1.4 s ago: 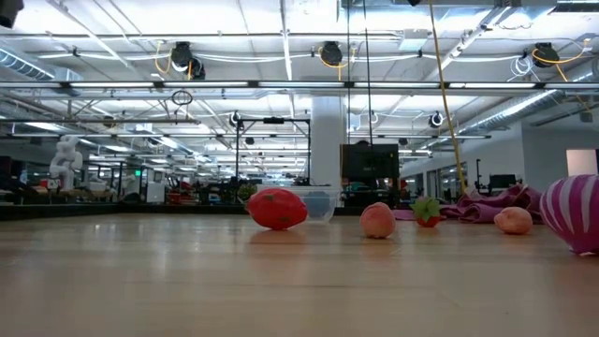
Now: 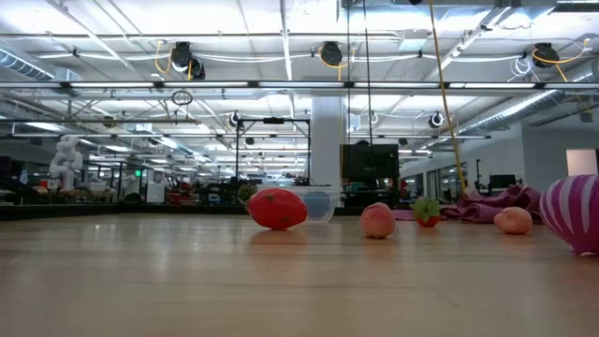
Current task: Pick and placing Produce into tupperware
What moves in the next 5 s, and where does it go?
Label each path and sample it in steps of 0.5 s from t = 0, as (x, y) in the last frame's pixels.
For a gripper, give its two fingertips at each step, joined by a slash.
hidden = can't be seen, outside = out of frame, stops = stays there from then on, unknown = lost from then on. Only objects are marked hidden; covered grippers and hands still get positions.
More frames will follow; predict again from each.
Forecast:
toy strawberry with green leaves: hidden hidden hidden (1, 213) (2, 214) (3, 215) (2, 215) (44, 143) (169, 115) (278, 127) (297, 156)
robot's left gripper: outside outside outside outside outside outside outside (28, 164)/(8, 153) (224, 108)/(226, 99) (291, 123)/(298, 115) (316, 172)/(323, 168)

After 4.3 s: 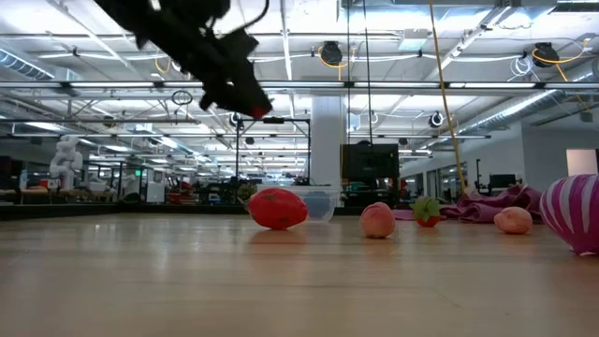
toy strawberry with green leaves: (256, 108) (300, 149) (293, 164) (289, 167) (290, 172) (291, 177) (296, 179) (295, 190) (294, 195) (294, 196) hidden
robot's left gripper: (265, 115)/(273, 109) (317, 168)/(325, 162) (284, 183)/(292, 180) (289, 178)/(296, 174) (299, 174)/(306, 170) (305, 173)/(312, 168) (299, 186)/(307, 183) (298, 194)/(306, 193) (296, 197)/(304, 196) stops

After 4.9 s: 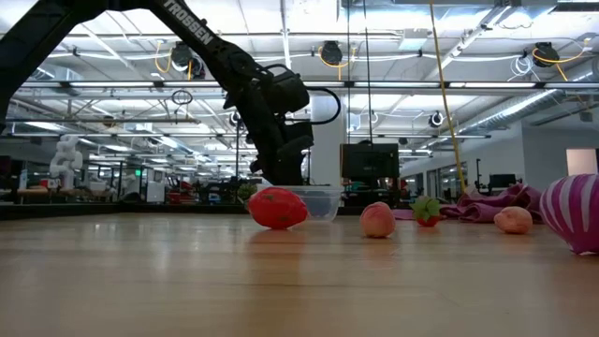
robot's left gripper: (295, 199)/(302, 198) (298, 196)/(309, 194) (289, 134)/(298, 130) (194, 92)/(201, 85) (148, 143)/(153, 140) (156, 147)/(162, 143) (149, 149)/(152, 147) (133, 150)/(137, 154) stops
robot's right gripper: outside outside outside outside (376, 22)/(372, 29) (322, 58)/(316, 74) (276, 100)/(276, 110) (271, 134)/(276, 147) (260, 154)/(266, 168) (266, 190)/(273, 199) (273, 216)/(280, 222)

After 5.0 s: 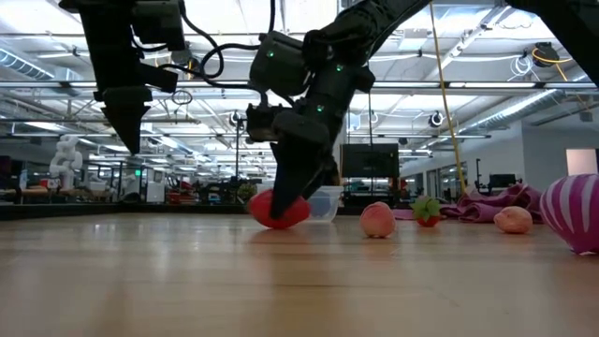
red toy dragon fruit: (279, 209) (278, 209) (279, 209) (278, 193) (276, 146) (284, 121) (297, 139) (309, 158) (313, 166) (307, 165) (309, 179)
robot's right gripper: (273, 216)/(280, 222) (273, 216)/(280, 221) (273, 217)/(279, 221) (273, 211)/(280, 217) (266, 139)/(271, 151) (278, 122)/(285, 129) (291, 136)/(299, 142) (303, 164)/(310, 168) (304, 171)/(312, 175) (297, 167)/(306, 171) (300, 191)/(308, 194)

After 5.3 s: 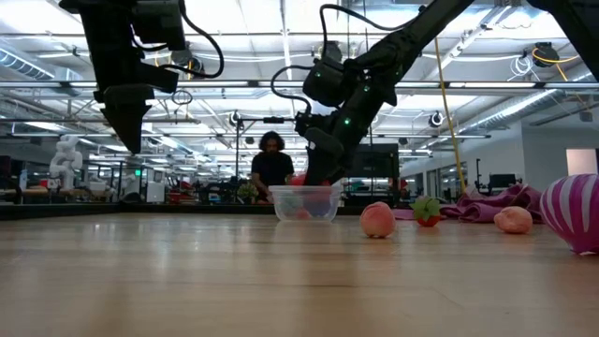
red toy dragon fruit: (311, 188) (311, 188) (314, 205) stops
toy strawberry with green leaves: (427, 213) (427, 213) (427, 213) (427, 213) (427, 213) (438, 213) (458, 213) stops
robot's right gripper: (302, 194)/(310, 196) (302, 194)/(310, 196) (298, 192)/(307, 194) (277, 158)/(285, 162) (369, 157)/(366, 166) (426, 191)/(419, 193) (434, 206)/(430, 205) (444, 198)/(440, 195) (460, 171)/(458, 171) (468, 205)/(460, 202) (461, 208)/(453, 205)

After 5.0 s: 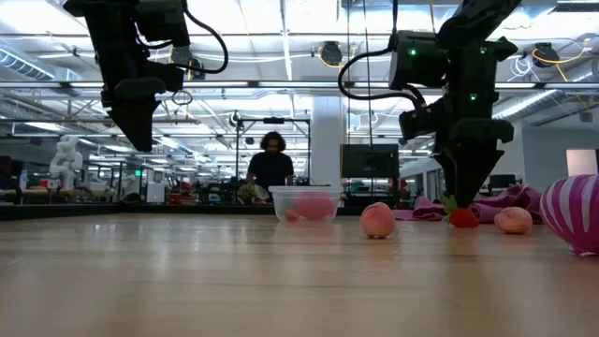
toy strawberry with green leaves: (461, 213) (461, 213) (461, 213) (461, 213) (461, 213) (461, 213) (460, 214) (452, 210) (419, 180) (349, 119) (300, 132)
robot's right gripper: (461, 208)/(453, 205) (460, 208)/(453, 206) (458, 208)/(452, 206) (469, 217)/(463, 215) (466, 220)/(460, 217) (462, 219)/(458, 217) (458, 218)/(456, 217) (458, 218)/(456, 217) (418, 186)/(417, 187) (344, 113)/(345, 117) (296, 131)/(299, 133)

